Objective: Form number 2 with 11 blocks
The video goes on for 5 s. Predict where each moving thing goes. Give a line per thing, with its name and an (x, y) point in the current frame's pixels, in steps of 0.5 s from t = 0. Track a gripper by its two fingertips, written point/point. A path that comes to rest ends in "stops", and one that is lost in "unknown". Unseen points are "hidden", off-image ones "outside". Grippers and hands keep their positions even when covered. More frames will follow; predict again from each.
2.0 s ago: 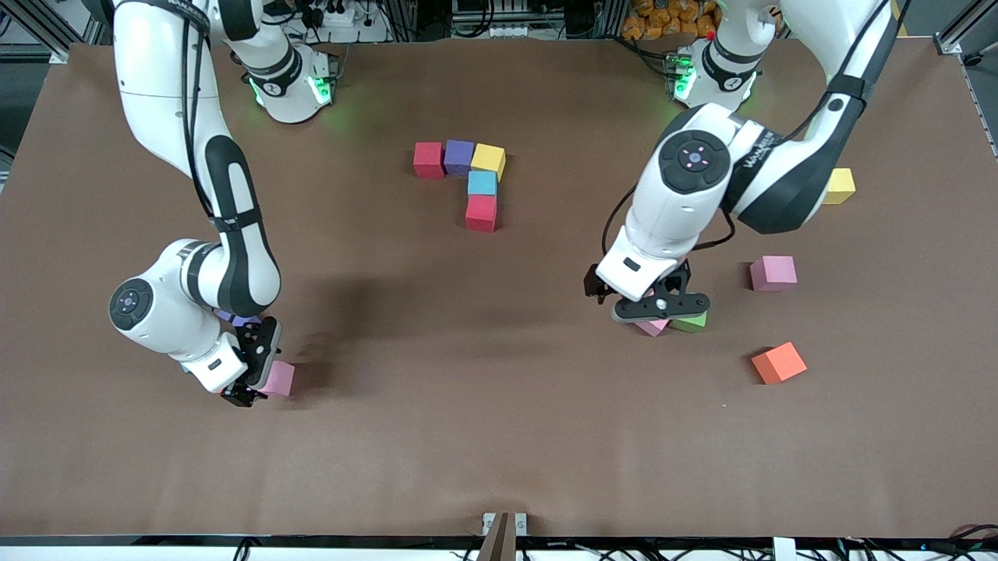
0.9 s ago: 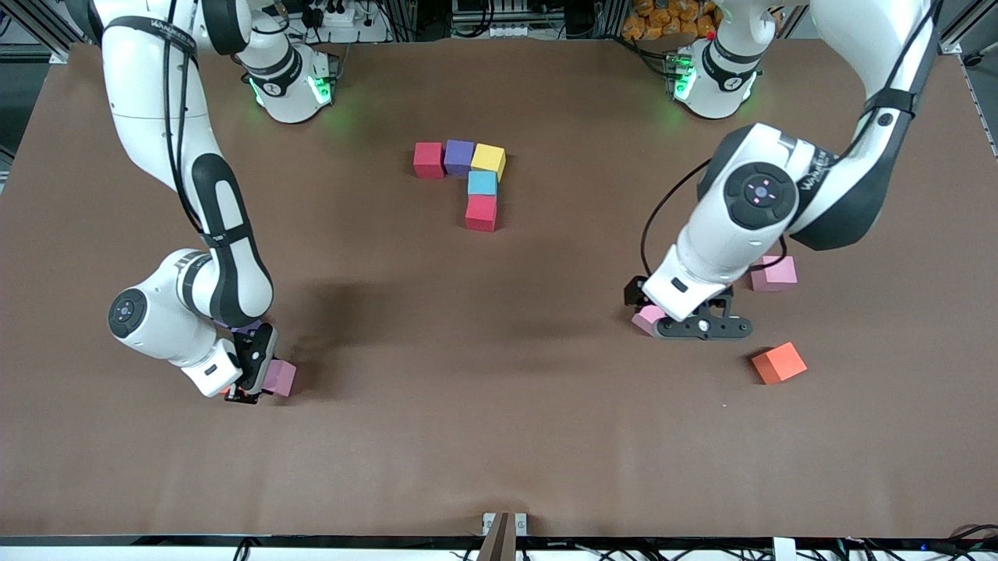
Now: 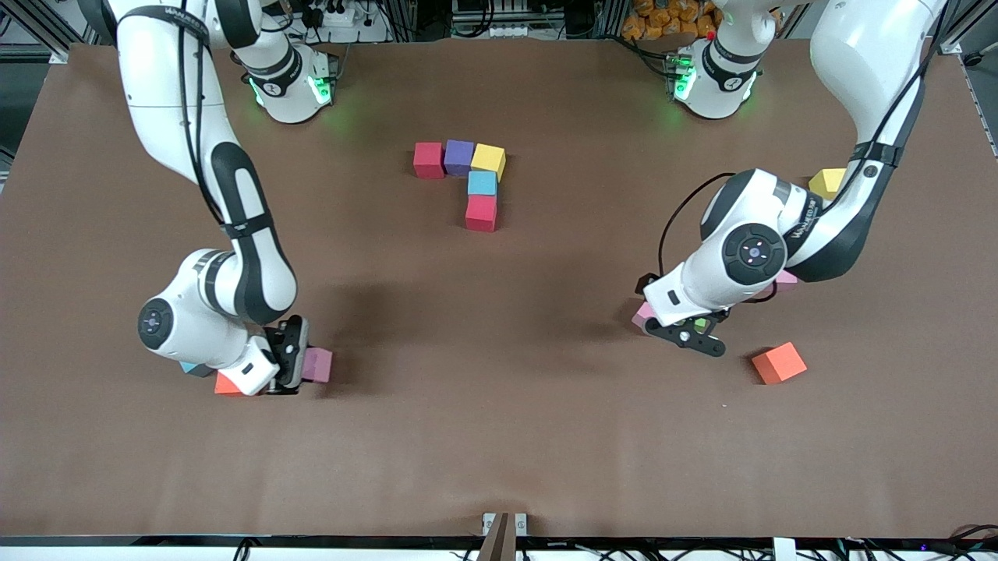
pink block: (313, 365) (351, 326) (394, 276) (419, 248) (437, 227) (448, 214) stops
robot's left gripper: (648, 298)/(694, 314) (627, 287)/(668, 308) (632, 294)/(671, 318) (640, 301)/(678, 324) (638, 302)/(677, 325) (634, 302)/(672, 325) (630, 303)/(667, 327) (631, 304)/(667, 328) (630, 304)/(665, 325) (636, 309)/(659, 323) (636, 313)/(660, 327)
robot's right gripper: (309, 380)/(314, 352) (347, 343)/(351, 315) (390, 290)/(394, 263) (417, 251)/(421, 226) (437, 233)/(442, 209) (444, 225)/(448, 202) (449, 223)/(453, 201) stops

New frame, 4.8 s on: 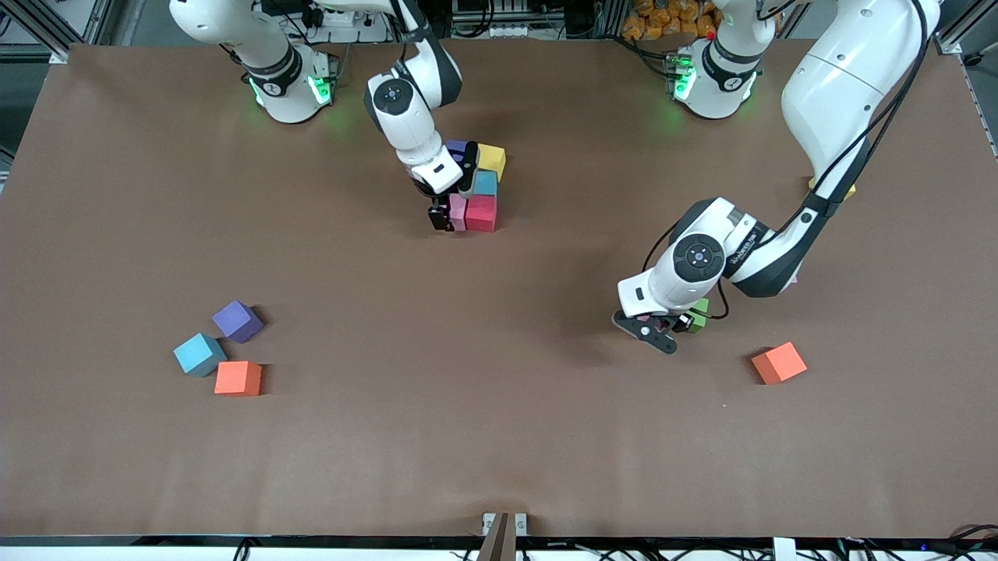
pink block: (655, 319) hidden hidden hidden (586, 298) (553, 281) (519, 264) (481, 244) (447, 222) (425, 212) (416, 207)
robot's left gripper: (637, 311)/(660, 324) (632, 314)/(656, 327) (608, 305)/(634, 313) (582, 298)/(609, 301) (569, 295)/(596, 295) (541, 285)/(567, 280) (509, 267)/(532, 255) (471, 249)/(487, 230) (452, 233)/(459, 210) (425, 218)/(428, 196) (417, 217)/(420, 195)
robot's right gripper: (451, 229)/(457, 197) (451, 230)/(457, 198) (421, 241)/(429, 205) (399, 251)/(410, 214) (322, 292)/(344, 256) (252, 305)/(281, 272) (218, 318)/(248, 286) (221, 331)/(250, 299) (224, 333)/(255, 303) (232, 333)/(253, 313) (248, 331)/(264, 312)

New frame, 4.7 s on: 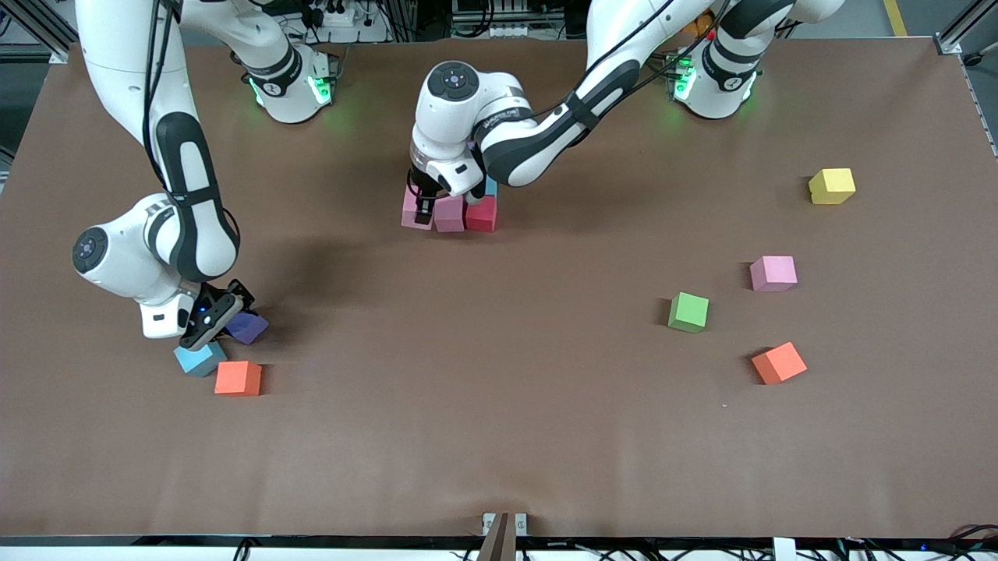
purple block: (243, 324) (260, 321) (280, 319) (300, 317) (317, 313) (326, 305) (337, 297) (350, 291) (362, 286) (370, 284) (377, 282)
robot's right gripper: (235, 333)/(254, 315) (252, 330)/(268, 312) (274, 328)/(292, 313) (293, 323)/(313, 311) (303, 319)/(325, 310) (316, 309)/(339, 302) (320, 303)/(343, 297) (337, 296)/(360, 292) (352, 290)/(375, 287) stops

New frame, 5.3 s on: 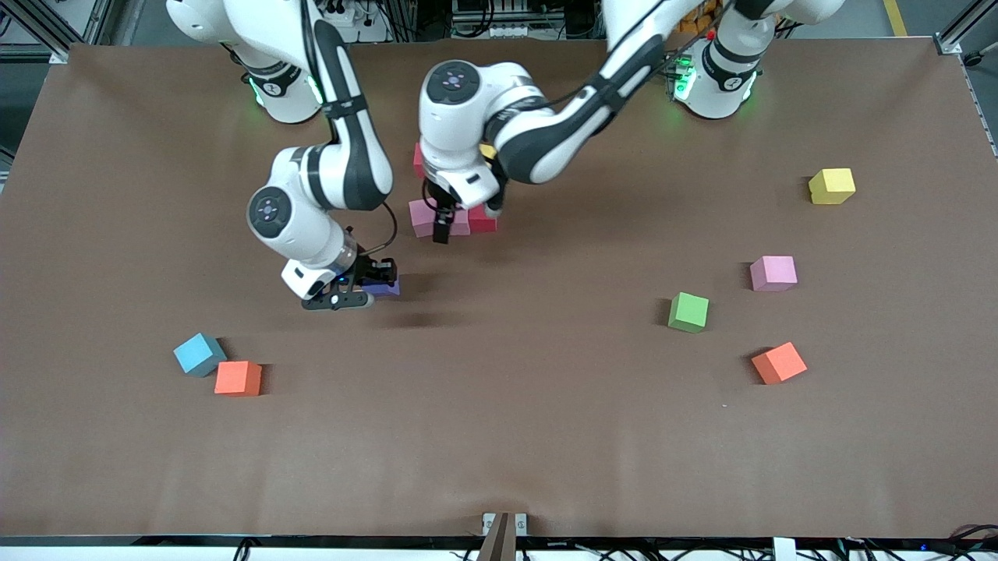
purple block: (380, 280) (397, 275) (412, 269) (417, 262) (421, 256) (422, 251) (422, 246) stops
robot's left gripper: (441, 239)/(448, 200) (486, 267)/(510, 232) (551, 278)/(590, 251) (591, 280)/(640, 270) (651, 284)/(701, 282) (683, 293)/(730, 303) (670, 293)/(714, 304) (668, 298)/(709, 309) (676, 303)/(718, 313) (673, 309)/(714, 318) (672, 310)/(713, 319)
robot's right gripper: (368, 284)/(391, 282) (386, 279)/(409, 277) (401, 270)/(423, 269) (408, 265)/(431, 263) (411, 258)/(433, 256) (411, 253)/(433, 251) (412, 249)/(433, 247) (412, 247)/(434, 244) (413, 246)/(435, 244) (402, 235)/(437, 233) (394, 239)/(430, 239)

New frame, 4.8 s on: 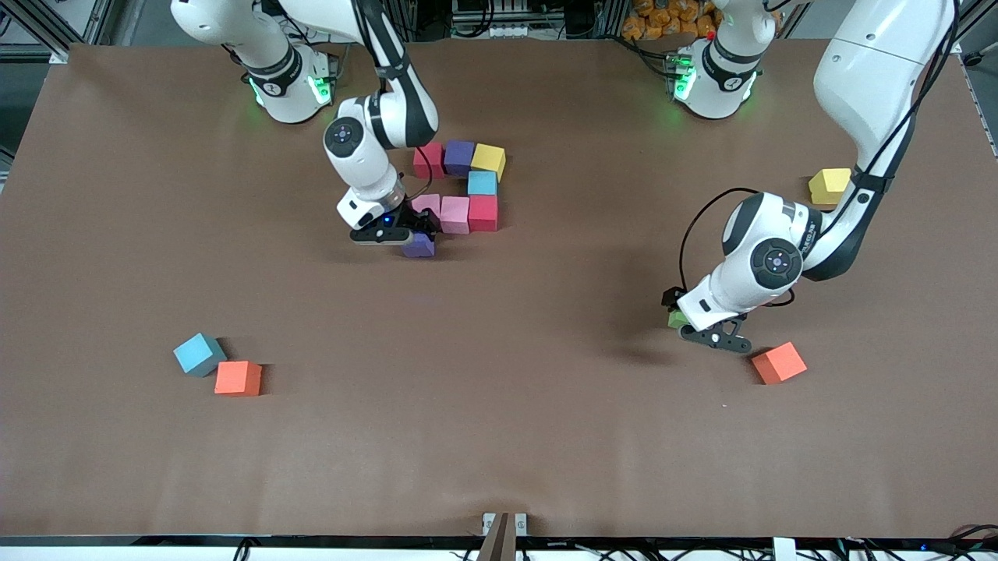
green block: (688, 312) (688, 312) (688, 312) (690, 314) (688, 317) (670, 315) (604, 308) hidden hidden (448, 284) (424, 280)
robot's left gripper: (672, 309)/(713, 319) (672, 310)/(712, 319) (675, 311)/(709, 319) (679, 313)/(706, 319) (685, 318)/(709, 323) (665, 314)/(689, 319) (593, 302)/(615, 307) (531, 294)/(553, 297) (466, 283)/(487, 285) (439, 283)/(460, 285) (417, 279)/(437, 280)
robot's right gripper: (396, 238)/(432, 237) (396, 237)/(432, 238) (403, 238)/(437, 241) (407, 238)/(441, 243) (405, 243)/(441, 246) (372, 270)/(409, 267) (289, 314)/(329, 300) (235, 337)/(278, 325) (202, 376)/(246, 370) (203, 399)/(242, 395) (221, 399)/(257, 401)

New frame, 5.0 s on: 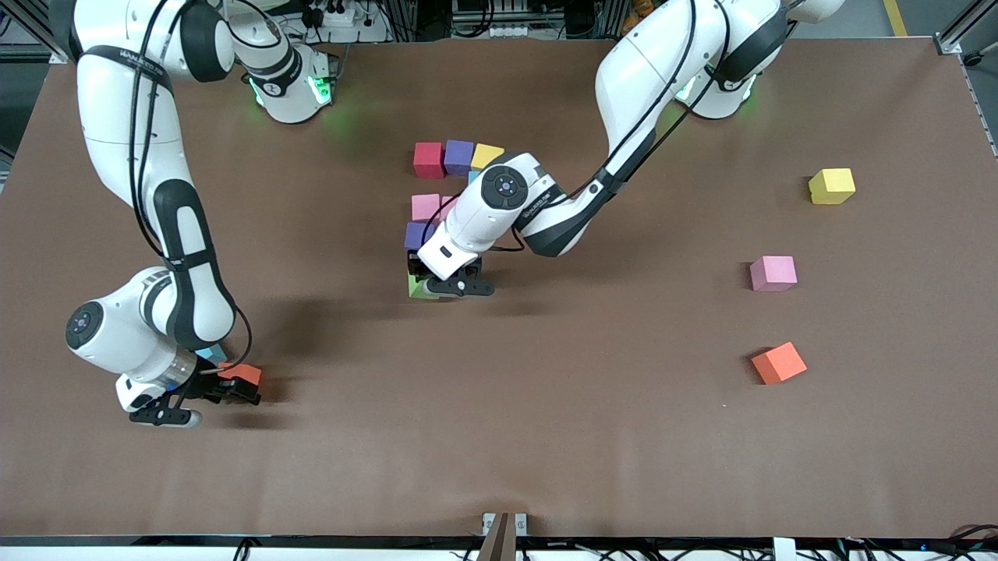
orange block: (239, 382) (245, 376) (243, 376) (242, 376) (242, 377) (248, 382) (279, 386) (315, 390) (392, 365) (442, 320) (464, 281)
robot's left gripper: (417, 279)/(437, 280) (413, 274)/(433, 275) (414, 271)/(434, 272) (413, 267)/(434, 269) (411, 266)/(437, 268) (403, 259)/(441, 264) (399, 258)/(441, 260) (470, 283)/(516, 275) (595, 295)/(641, 289) (698, 293)/(742, 291) (745, 282)/(786, 281)
robot's right gripper: (220, 399)/(256, 401) (230, 389)/(264, 394) (226, 379)/(260, 382) (232, 380)/(254, 381) (232, 380)/(253, 381) (237, 385)/(258, 386) (249, 390)/(270, 389) (304, 392)/(328, 385) (382, 369)/(404, 356) (434, 337)/(449, 316) (468, 291)/(477, 268)

